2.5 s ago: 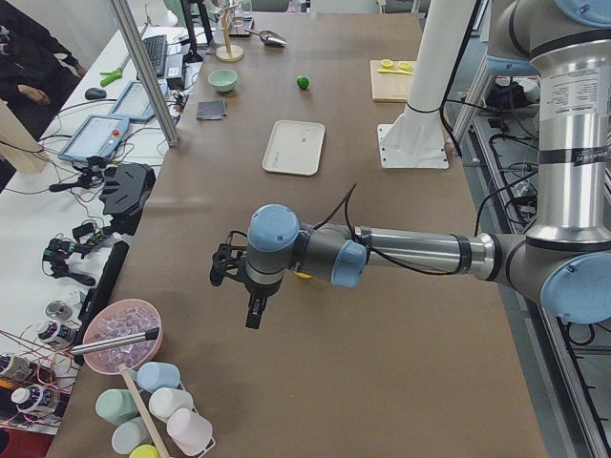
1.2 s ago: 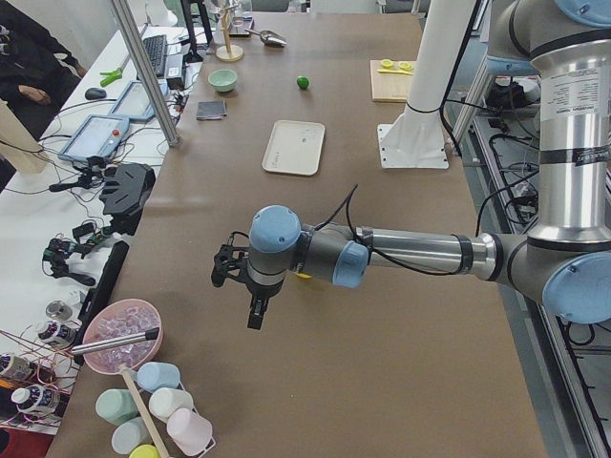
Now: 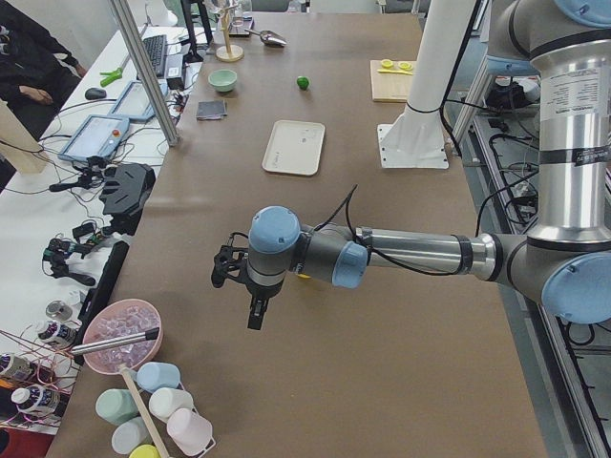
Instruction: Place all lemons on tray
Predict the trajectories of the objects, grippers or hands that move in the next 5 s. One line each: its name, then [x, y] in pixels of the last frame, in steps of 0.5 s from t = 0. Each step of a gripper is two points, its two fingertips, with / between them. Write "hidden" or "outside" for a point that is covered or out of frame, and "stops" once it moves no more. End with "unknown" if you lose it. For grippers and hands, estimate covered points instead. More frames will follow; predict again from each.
robot's left gripper: [255, 323]/[263, 289] [254, 323]/[262, 289] [253, 323]/[262, 289] [250, 319]/[259, 285] [250, 314]/[260, 281] [246, 301]/[255, 268] [235, 296]/[247, 265] [220, 284]/[235, 255] stops
robot's right gripper: [310, 9]/[310, 2] [310, 9]/[310, 2] [310, 9]/[310, 2] [307, 6]/outside [307, 5]/[306, 0] [305, 7]/[304, 4] [302, 15]/[299, 12] [296, 39]/[296, 34] [297, 63]/[301, 57] [300, 78]/[306, 71] [300, 86]/[306, 77]

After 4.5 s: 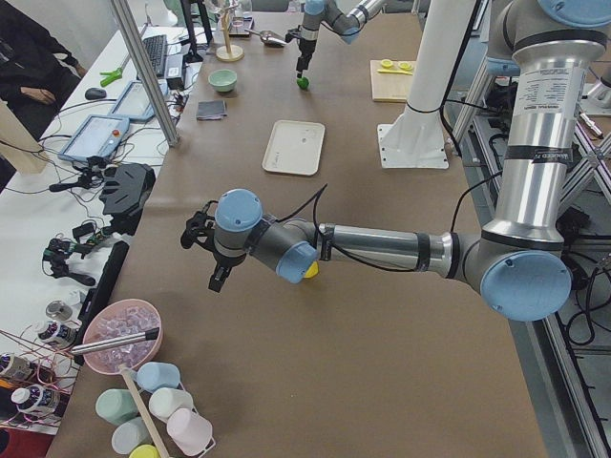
green lime: [303, 82] [302, 83] [301, 84] [298, 86] [295, 87] [293, 94] [292, 104] [291, 113] [292, 115] stops
robot's left gripper: [219, 284]/[234, 255] [219, 283]/[234, 254] [220, 284]/[235, 255] [224, 280]/[239, 250] [227, 261]/[241, 233] [246, 255]/[260, 230] [256, 257]/[270, 234] [276, 264]/[289, 241] [285, 273]/[297, 250] [297, 278]/[309, 255] [302, 277]/[313, 254]
robot's right gripper: [300, 79]/[306, 72] [299, 86]/[306, 78] [297, 87]/[301, 81] [293, 74]/[297, 72] [291, 83]/[293, 81] [289, 99]/[291, 97] [288, 113]/[290, 109] [287, 115]/[289, 111] stops

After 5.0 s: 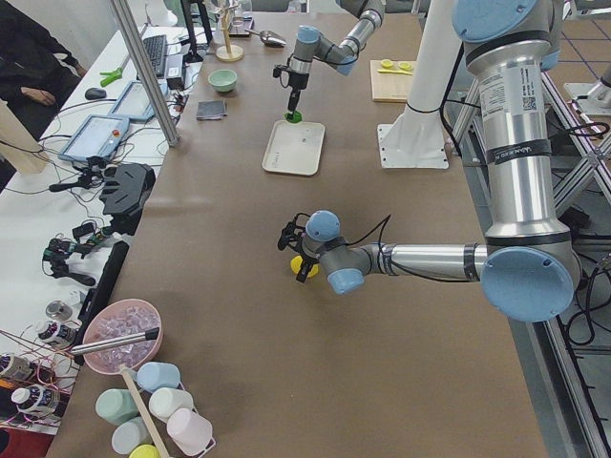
yellow lemon: [305, 267] [305, 257] [297, 216] [289, 172] [287, 147] [292, 148] [297, 148] stops
green lime: [293, 117] [295, 118] hidden hidden hidden hidden hidden hidden hidden [298, 131] [298, 131]
robot's left gripper: [302, 277]/[313, 254] [303, 268]/[311, 251] [289, 218]/[292, 201] [281, 176]/[282, 159] [292, 152]/[293, 137] [299, 157]/[300, 143] [289, 156]/[291, 136] [268, 167]/[275, 151] [255, 209]/[266, 192] [260, 283]/[273, 259] [268, 319]/[277, 287]
robot's right gripper: [288, 119]/[290, 115] [290, 120]/[292, 116] [290, 122]/[292, 118] [292, 127]/[294, 123] [288, 125]/[291, 119] [276, 110]/[281, 105] [269, 94]/[273, 88] [271, 73]/[269, 66] [270, 54]/[267, 46] [281, 31]/[277, 22] [297, 8]/[293, 1]

